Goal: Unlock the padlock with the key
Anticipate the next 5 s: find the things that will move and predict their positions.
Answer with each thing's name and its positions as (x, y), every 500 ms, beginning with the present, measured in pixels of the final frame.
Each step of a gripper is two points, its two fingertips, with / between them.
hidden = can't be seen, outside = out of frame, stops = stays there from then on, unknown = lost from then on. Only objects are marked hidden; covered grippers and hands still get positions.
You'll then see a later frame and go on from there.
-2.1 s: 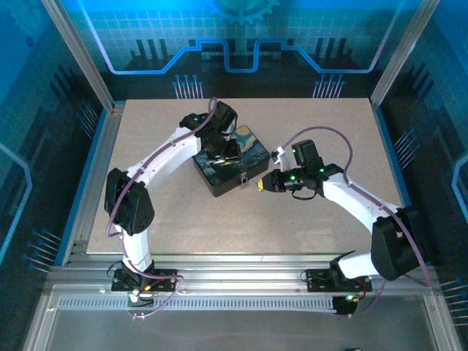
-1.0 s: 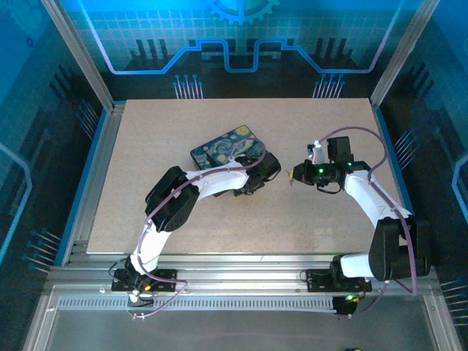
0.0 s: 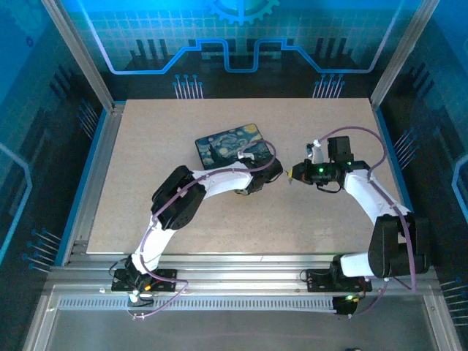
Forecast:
black box with painted lid: (233, 154) (234, 151) (227, 157) (219, 162) (214, 165) (214, 165) (214, 165) (226, 170) (237, 174) stops
small metal padlock: hidden hidden hidden hidden (218, 157) (216, 154) (216, 154) (229, 160) (240, 165) stops
small keys on a ring: (289, 176) (287, 176) (282, 179) (278, 182) (271, 182) stops
robot's left gripper: (237, 181)/(243, 181) (230, 168)/(237, 169) (225, 168)/(232, 167) (221, 171)/(228, 169) (219, 161)/(234, 154) (205, 145)/(224, 141) (192, 142)/(213, 138) (213, 149)/(231, 143) (230, 150)/(248, 146) (219, 134)/(234, 145) (235, 143)/(233, 166)
robot's right gripper: (290, 174)/(290, 174) (288, 175)/(288, 175) (283, 182)/(283, 182) (280, 181)/(280, 181) (273, 182)/(273, 182) (267, 180)/(267, 180) (268, 181)/(268, 181) stops

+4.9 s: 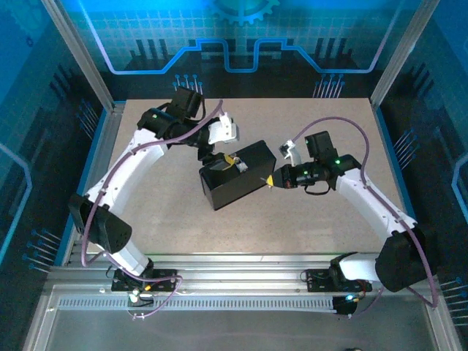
small keys on a ring: (268, 182) (269, 180) (269, 179) (266, 178) (263, 178) (261, 176) (261, 173) (261, 170) (261, 169) stops
robot's left gripper: (232, 138)/(233, 161) (246, 154)/(240, 174) (245, 157)/(239, 174) (245, 161)/(240, 172) (247, 159)/(243, 170) (250, 162)/(247, 168) stops
robot's right gripper: (270, 181)/(270, 181) (272, 180)/(272, 180) (270, 177)/(270, 177) (269, 177)/(269, 177) (263, 177)/(263, 177) (263, 176)/(263, 176) (264, 168)/(264, 168) (263, 167)/(263, 167) (262, 168)/(262, 168) stops

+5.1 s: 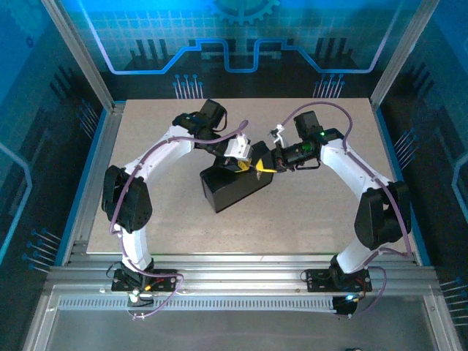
robot's right gripper: (258, 168)/(258, 168) (258, 167)/(258, 167) (256, 167)/(256, 167) (255, 167)/(255, 167) (259, 165)/(259, 165) (257, 167)/(257, 167) (253, 165)/(253, 165) (252, 165)/(252, 165) (268, 164)/(271, 166) (256, 176)/(260, 172) (253, 171)/(259, 163)

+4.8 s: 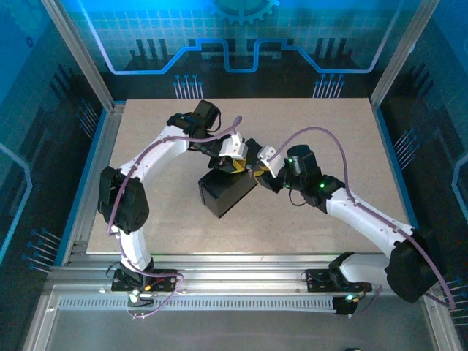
robot's right gripper: (257, 173)/(261, 167) (249, 172)/(255, 163) (246, 167)/(250, 160) (248, 171)/(252, 163) (248, 171)/(251, 165) (247, 170)/(249, 165) (250, 168)/(251, 167) (249, 165)/(250, 165) (249, 164)/(250, 166) (266, 156)/(269, 158) (257, 172)/(259, 167)

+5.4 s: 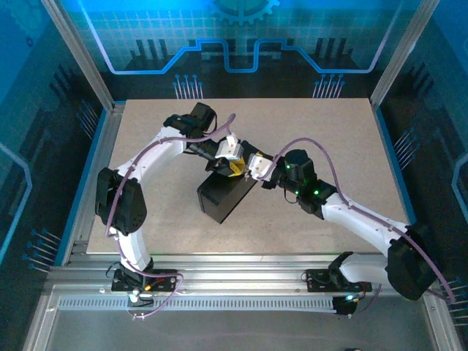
robot's left gripper: (242, 166)/(240, 172) (242, 166)/(240, 172) (241, 167)/(239, 173) (241, 167)/(239, 173) (241, 168)/(239, 173) (241, 168)/(239, 174) (241, 166)/(239, 173) (244, 159)/(241, 171) (238, 140)/(236, 154) (233, 131)/(238, 152) (209, 125)/(230, 132)
robot's right gripper: (251, 165)/(254, 157) (252, 170)/(254, 163) (249, 173)/(251, 166) (246, 175)/(247, 168) (245, 173)/(246, 170) (247, 172)/(247, 171) (247, 171)/(247, 170) (250, 171)/(252, 168) (248, 171)/(252, 165) (237, 172)/(241, 164) (238, 167)/(239, 164)

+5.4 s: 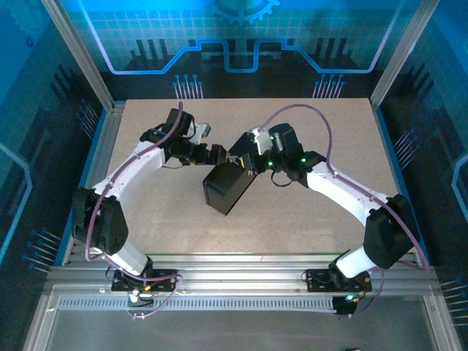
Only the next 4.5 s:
black box with painted lid: (234, 173) (242, 166) (247, 161) stops
small metal padlock: (234, 160) (239, 153) (243, 148) (244, 145) (245, 143) (251, 141) (269, 142) hidden hidden (310, 175)
small keys on a ring: (247, 167) (248, 162) (248, 159) hidden hidden hidden hidden (295, 154) hidden (308, 181)
robot's left gripper: (203, 160)/(224, 159) (228, 169)/(244, 169) (232, 169)/(246, 168) (217, 157)/(235, 155) (221, 162)/(241, 161) (222, 162)/(241, 161) (223, 160)/(242, 159) (218, 135)/(239, 134) (182, 129)/(206, 125) (159, 134)/(180, 123)
robot's right gripper: (243, 159)/(246, 158) (250, 150)/(253, 150) (250, 146)/(253, 147) (250, 144)/(253, 145) (250, 143)/(252, 144) (247, 139)/(250, 140) (264, 130)/(267, 131) (316, 159)/(318, 160) (314, 170)/(320, 175) (303, 149)/(324, 159)

